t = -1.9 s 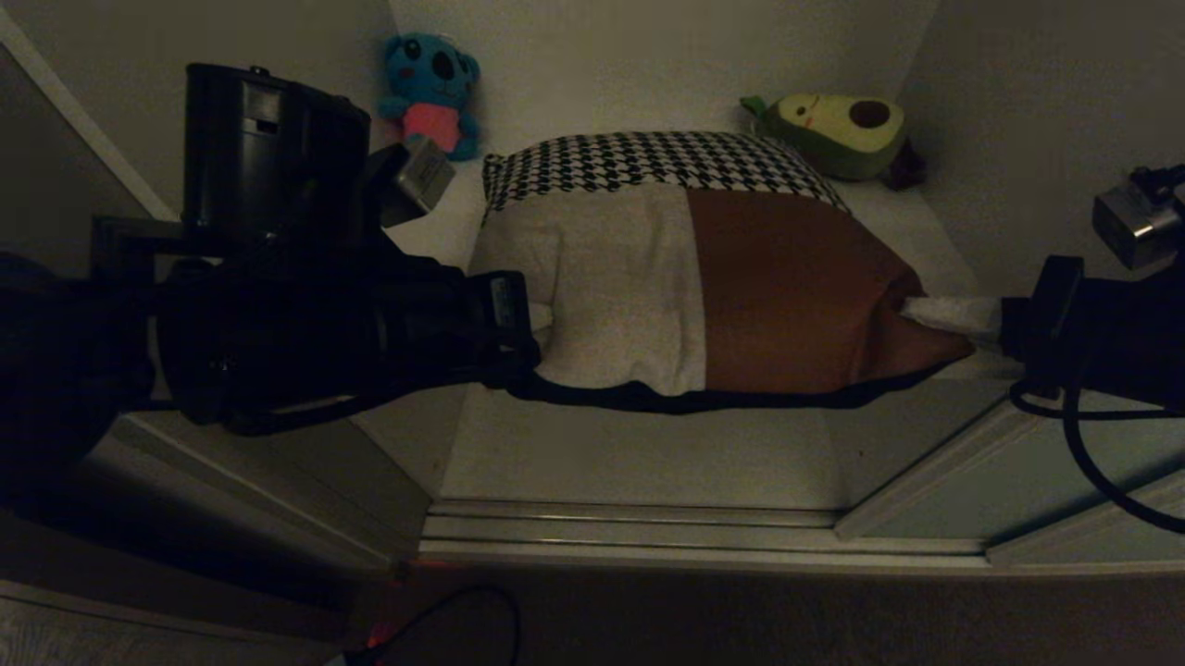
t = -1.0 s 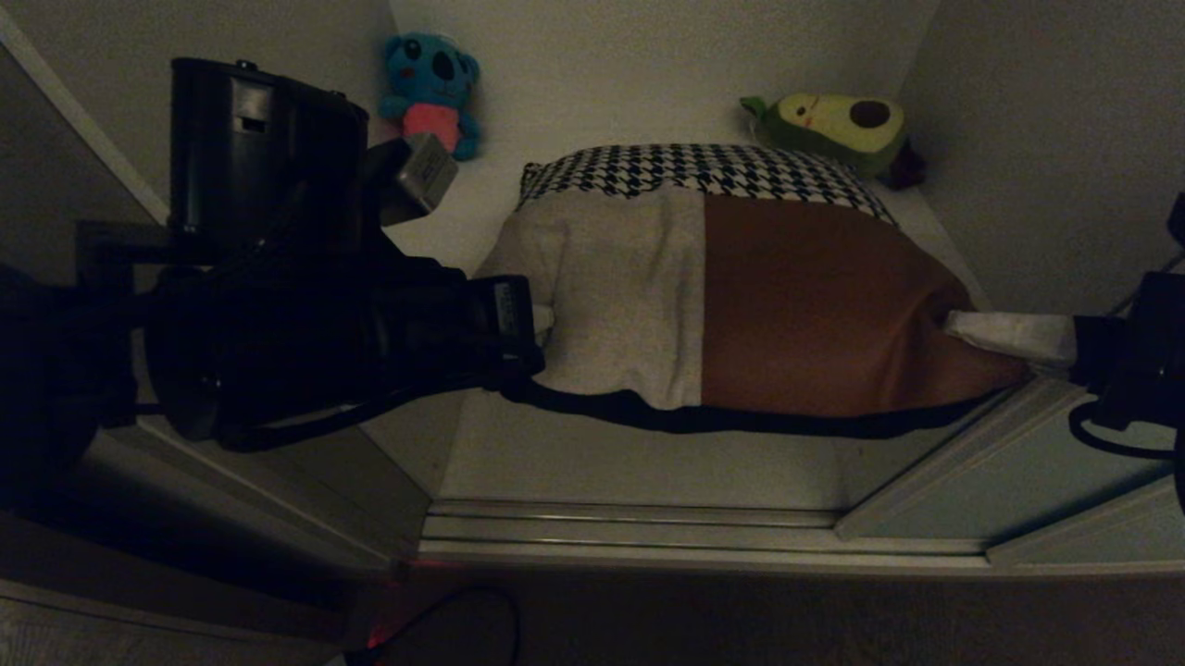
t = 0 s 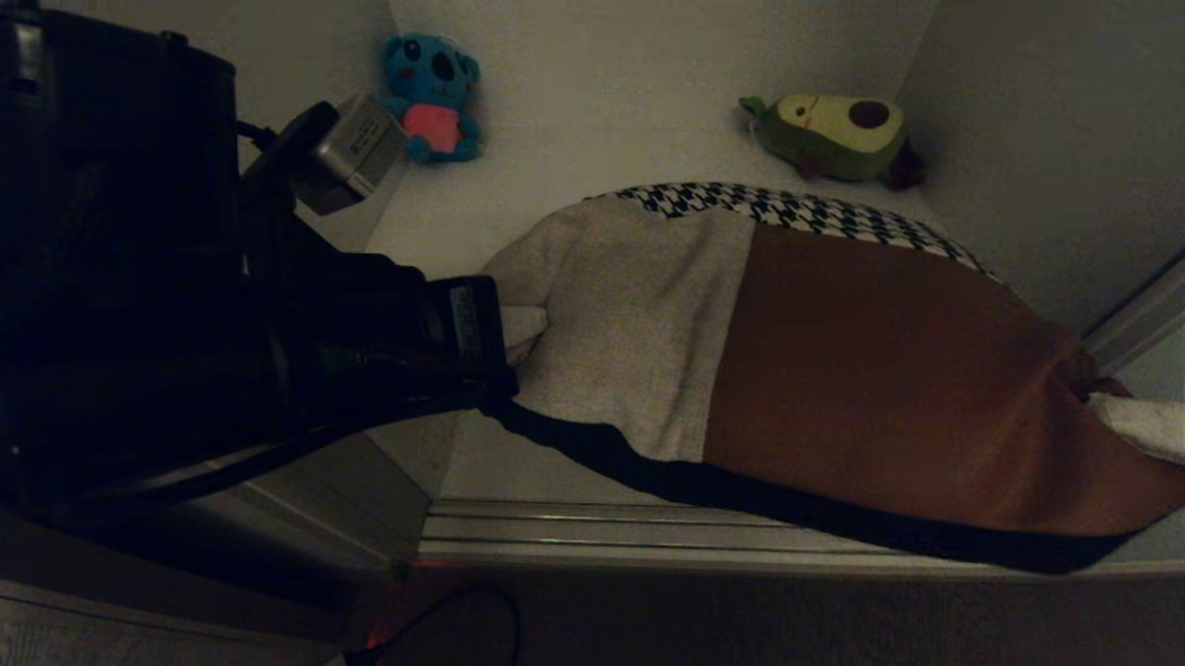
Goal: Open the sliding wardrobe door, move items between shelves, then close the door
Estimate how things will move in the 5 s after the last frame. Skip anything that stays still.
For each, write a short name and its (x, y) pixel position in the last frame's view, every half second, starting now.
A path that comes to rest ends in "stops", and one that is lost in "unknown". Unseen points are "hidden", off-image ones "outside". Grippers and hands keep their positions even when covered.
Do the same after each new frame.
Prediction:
patchwork cushion: (811, 372) (826, 379) (826, 377) (821, 391) (817, 405) (815, 437) (818, 459) (826, 481) (810, 534) (793, 564) (767, 544)
robot's left gripper: (506, 319) (507, 326) (505, 323) (499, 311) (493, 323) (472, 365) (500, 420) (501, 411) (478, 463) (512, 469) (546, 484)
robot's right gripper: (1173, 419) outside outside outside outside outside outside outside outside (1166, 591) (1044, 519)

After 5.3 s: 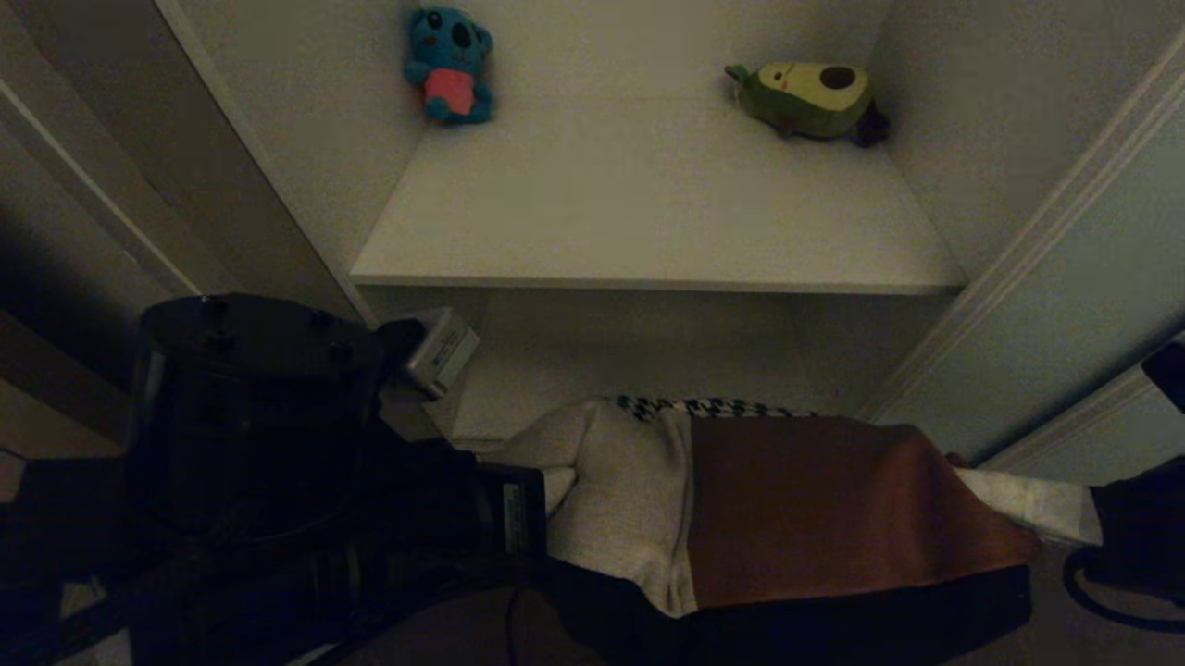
patchwork cushion: (755, 531) (754, 527) (754, 524) (750, 520) (747, 514) (750, 500) (755, 472) (749, 438) (736, 382) (730, 329) (731, 302)
robot's left gripper: (538, 481) (540, 468) (557, 463) (542, 463) (544, 456) (547, 446) (549, 406) (540, 374) (517, 295) (521, 253) (544, 234)
robot's right gripper: (998, 486) (992, 517) (981, 515) (975, 509) (976, 507) (983, 506) (1010, 494) (1009, 471) (969, 364) (967, 281) (979, 253)

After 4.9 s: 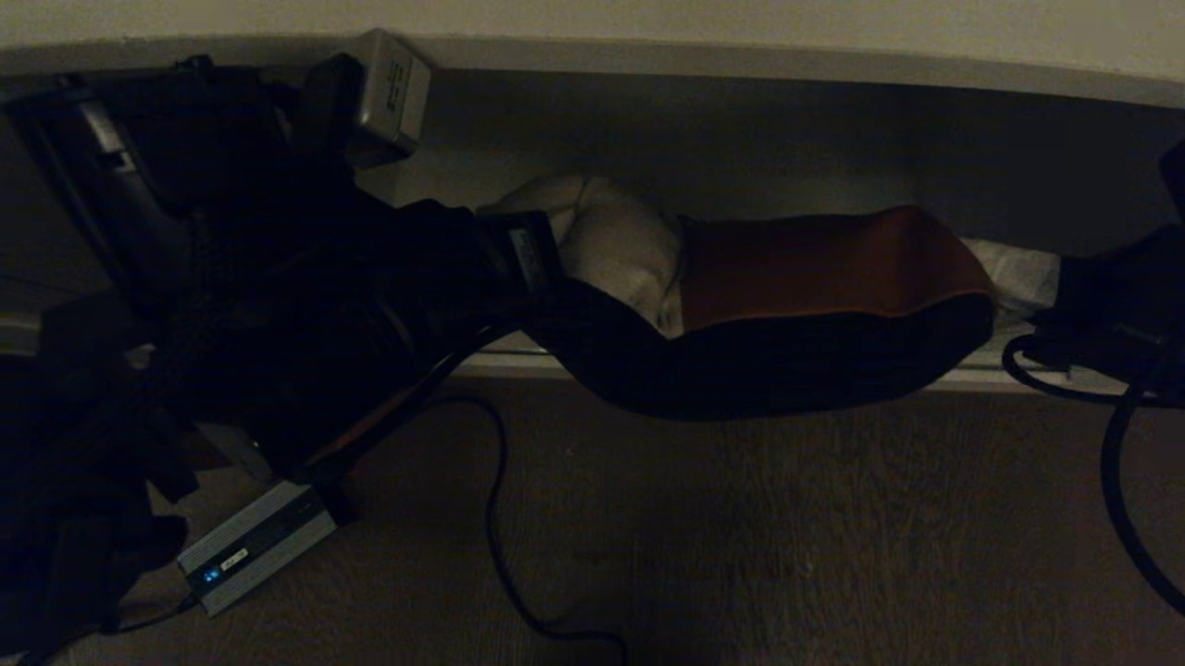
patchwork cushion: (733, 302) (719, 304) (705, 306) (689, 321) (671, 325) (666, 291) (664, 249) (655, 219) (648, 203) (641, 196) (643, 194)
robot's left gripper: (543, 232) (522, 198) (515, 242) (522, 318) (521, 384) (539, 357) (533, 325) (508, 285) (507, 293) (507, 303) (504, 287)
robot's right gripper: (973, 258) (1015, 222) (966, 251) (914, 307) (865, 385) (832, 388) (809, 360) (792, 343) (791, 332) (795, 316) (797, 320)

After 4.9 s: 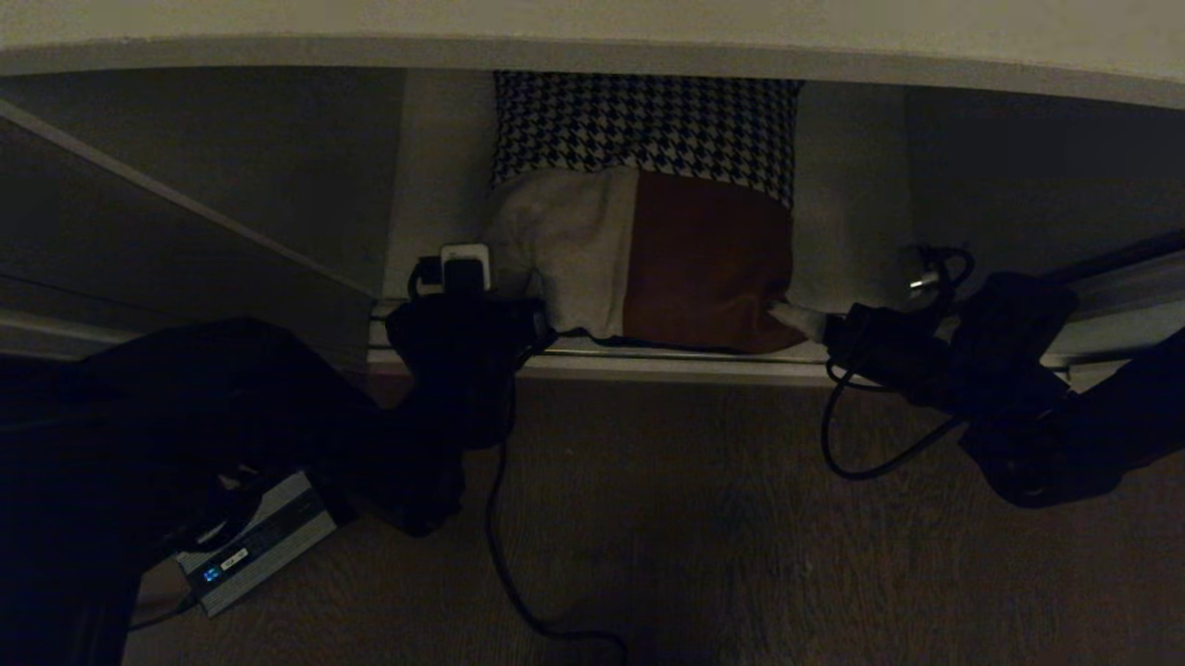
robot's left gripper: (504, 289) (515, 298) (535, 352) (578, 417) (587, 411) (601, 370) (607, 349) (610, 324) (633, 326) (641, 353) (570, 354)
robot's right gripper: (797, 319) (795, 328) (795, 327) (794, 327) (797, 327) (806, 335) (817, 346) (828, 351) (830, 373) (841, 402) (875, 473)

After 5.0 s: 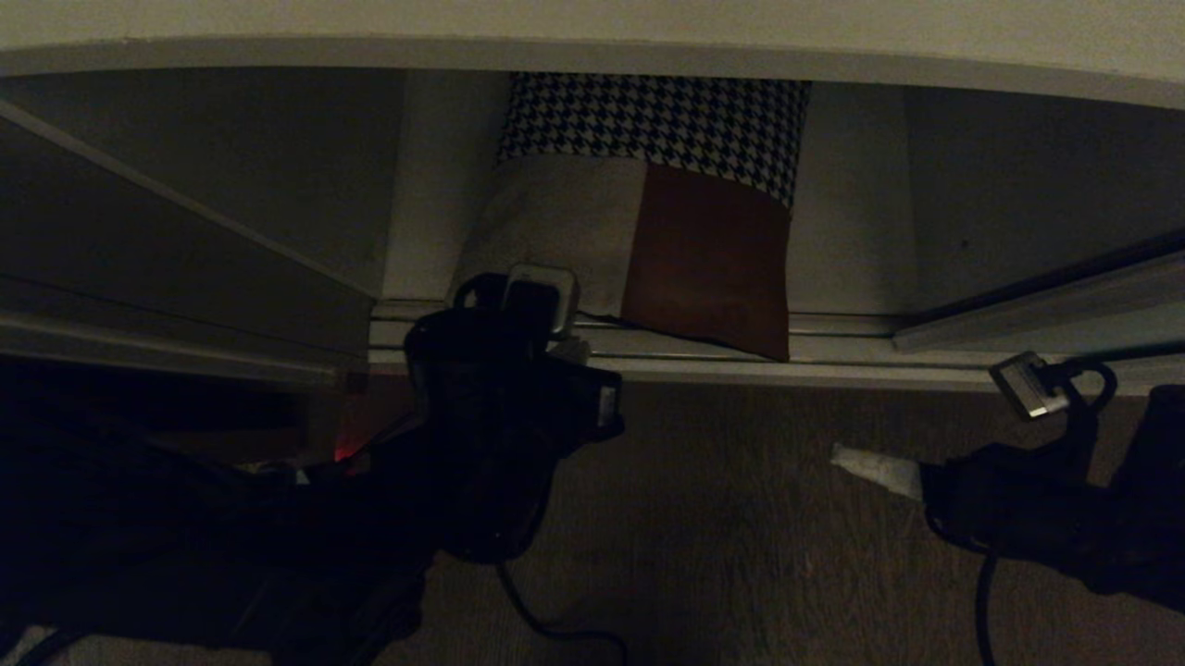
robot's left gripper: (570, 354) (451, 350) (233, 367) outside outside outside outside stops
robot's right gripper: (875, 473) (960, 557) (1086, 640) outside outside outside outside outside outside outside outside

